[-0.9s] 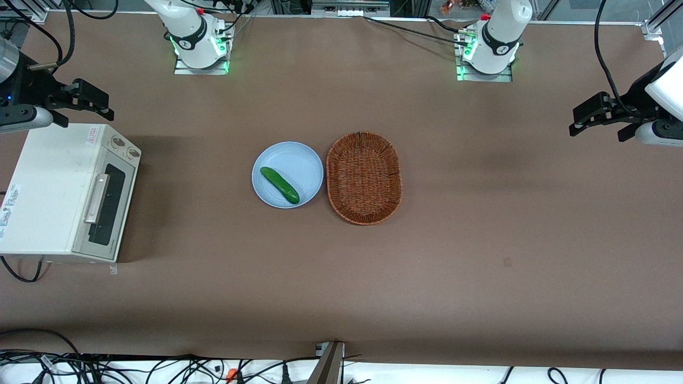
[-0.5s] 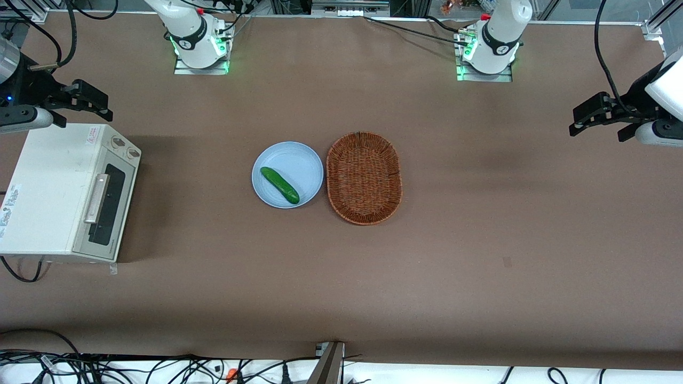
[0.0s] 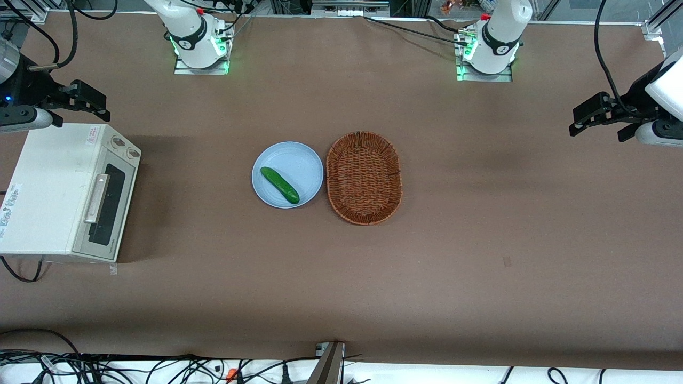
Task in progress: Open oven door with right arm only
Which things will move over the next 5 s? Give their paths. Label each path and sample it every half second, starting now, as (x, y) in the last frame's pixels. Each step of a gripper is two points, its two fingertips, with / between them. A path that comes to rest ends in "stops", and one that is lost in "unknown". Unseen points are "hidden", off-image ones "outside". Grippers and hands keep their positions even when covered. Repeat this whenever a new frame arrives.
white oven door with window: (107, 206) (107, 206) (107, 206) (107, 206) (107, 206) (107, 206) (107, 206) (107, 206) (113, 207) (128, 210) (143, 213)
left gripper: (110, 121)/(106, 109) (111, 122)/(107, 110) (111, 122)/(107, 110) (110, 122)/(107, 111) (110, 123)/(107, 111) (98, 168)/(98, 156) (93, 200)/(95, 188) (98, 204)/(100, 192) (108, 207)/(110, 195) (132, 213)/(134, 202) (156, 219)/(158, 209)

